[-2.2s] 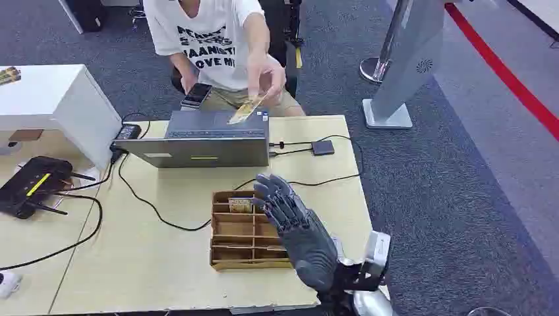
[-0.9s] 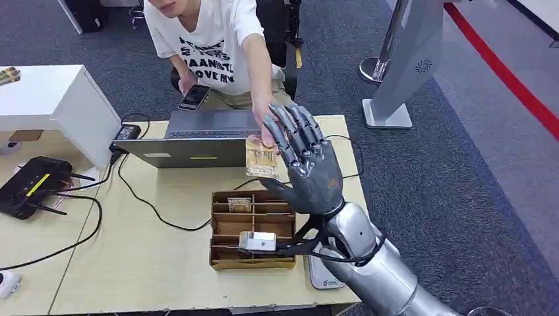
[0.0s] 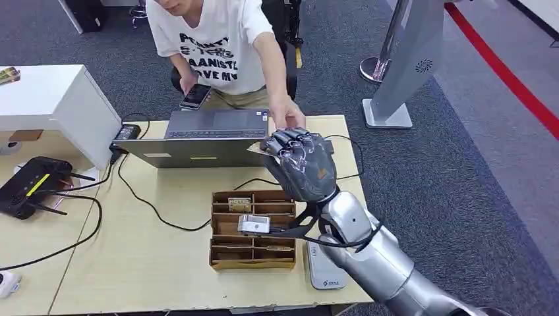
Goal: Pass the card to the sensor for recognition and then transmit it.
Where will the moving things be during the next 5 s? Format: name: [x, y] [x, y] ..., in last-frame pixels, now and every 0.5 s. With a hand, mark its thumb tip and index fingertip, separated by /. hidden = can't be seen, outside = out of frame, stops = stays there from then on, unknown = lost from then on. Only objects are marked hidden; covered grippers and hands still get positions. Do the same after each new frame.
yellow printed card: [266, 148] [279, 162] [293, 176] [309, 194] [327, 213] [333, 225] [336, 231] [342, 236] [337, 246] [336, 251] [334, 254]
black smartphone: [196, 97] [200, 95] [204, 92] [204, 94] [203, 96] [206, 95] stops
robot hand: [264, 158]/[264, 144] [281, 170]/[282, 157] [299, 181]/[301, 169] [315, 199]/[318, 187] [330, 218]/[335, 205] [336, 229]/[341, 216] [341, 233]/[348, 221] [349, 236]/[361, 225] [344, 246]/[353, 234] [341, 250]/[351, 238] [339, 252]/[348, 240]
human hand on the left: [192, 86]/[186, 94] [193, 88]/[188, 95] [195, 90]/[191, 95] stops
human hand on the right: [280, 129]/[291, 130] [274, 118]/[283, 121] [268, 108]/[274, 112] stops

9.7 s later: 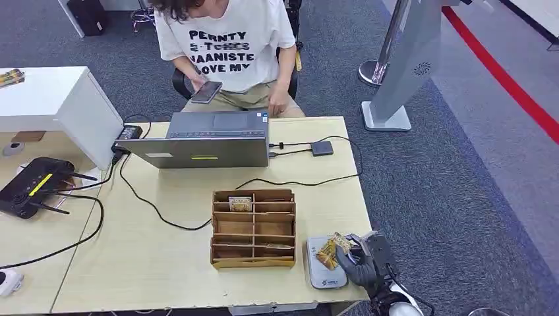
yellow printed card: [334, 251] [334, 251] [338, 244] [341, 221] [327, 195] [293, 130] hidden hidden hidden [300, 104] [296, 106]
robot hand: [338, 248]/[348, 237] [338, 248]/[348, 237] [343, 244]/[352, 233] [347, 223]/[355, 212] [331, 199]/[334, 187] [295, 137]/[294, 124] [283, 112]/[280, 100] [283, 112]/[275, 93] [278, 134]/[264, 93] [254, 178]/[262, 124] [248, 215]/[271, 162]
human hand on the right: [269, 110]/[274, 115] [268, 110]/[273, 115] [268, 110]/[273, 115] [269, 109]/[274, 115] [268, 108]/[273, 114] [266, 94]/[272, 99] [280, 92]/[287, 90] [288, 91]/[296, 89] [282, 89]/[289, 92] [296, 104]/[302, 107] [291, 103]/[298, 108]

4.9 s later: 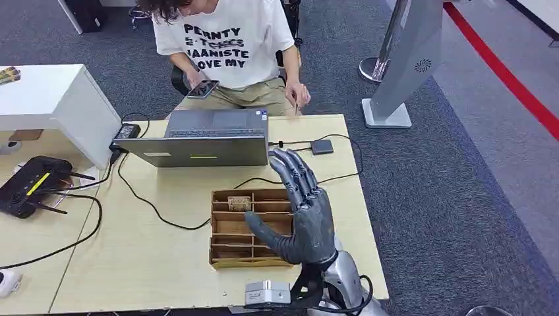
robot hand: [247, 215]/[272, 159] [250, 216]/[267, 174] [253, 216]/[262, 189] [256, 217]/[258, 203] [270, 213]/[270, 199] [271, 216]/[269, 196] [269, 218]/[268, 201] [271, 217]/[270, 204] [275, 218]/[273, 199] [282, 217]/[281, 197] [289, 216]/[287, 201]
human hand on the right: [293, 103]/[299, 107] [287, 105]/[293, 110] [282, 108]/[288, 112] [276, 110]/[282, 114] stops

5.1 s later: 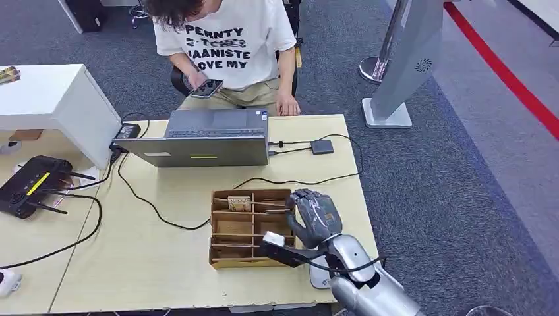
yellow printed card: hidden [282, 108] [283, 109] [283, 110] [282, 110] [279, 100] [279, 93] hidden hidden hidden hidden
yellow printed card: [279, 211] [276, 215] [278, 211] [281, 202] [284, 190] [286, 162] [285, 123] [287, 107] [286, 99] [284, 104] [285, 98]
robot hand: [291, 216]/[288, 203] [291, 217]/[287, 206] [294, 215]/[290, 202] [295, 206]/[292, 193] [296, 194]/[294, 183] [294, 166]/[291, 156] [292, 127]/[290, 118] [296, 111]/[295, 102] [298, 103]/[297, 94] [296, 109]/[296, 97] [294, 114]/[295, 96]
human hand on the right: [278, 111]/[283, 114] [277, 107]/[285, 111] [277, 108]/[284, 113] [277, 110]/[284, 114] [277, 110]/[284, 114] [274, 99]/[282, 106] [277, 95]/[283, 106] [289, 96]/[296, 103] [291, 99]/[299, 103] [278, 104]/[287, 105] [280, 96]/[290, 94]

